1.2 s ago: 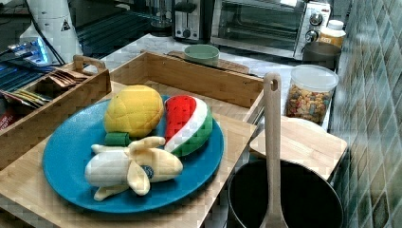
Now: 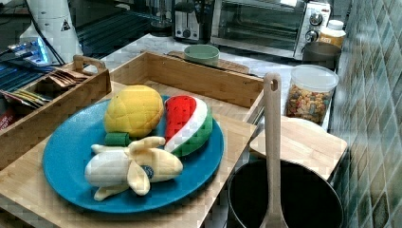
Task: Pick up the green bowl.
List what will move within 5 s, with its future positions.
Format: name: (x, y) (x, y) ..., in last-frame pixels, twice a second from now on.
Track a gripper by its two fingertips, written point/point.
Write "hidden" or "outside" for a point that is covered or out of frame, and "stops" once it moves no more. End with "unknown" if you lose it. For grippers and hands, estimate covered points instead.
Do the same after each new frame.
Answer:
black robot gripper: outside outside (185, 16)/(215, 19) (183, 23)/(214, 26) (179, 34)/(211, 37) (178, 41)/(209, 43) (177, 47)/(206, 50) (172, 52)/(201, 54) (175, 55)/(200, 56) (180, 58)/(200, 57) (184, 60)/(199, 58)

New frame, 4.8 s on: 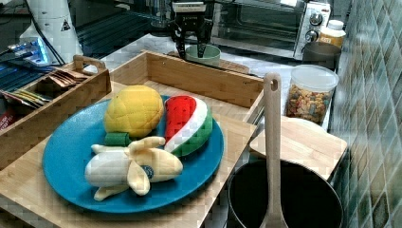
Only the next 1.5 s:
green bowl: (203, 56) (206, 56) (205, 54) (199, 48)
black robot gripper: (183, 59)/(200, 58) (187, 60)/(196, 59) (186, 58)/(191, 56) (179, 52)/(185, 50)

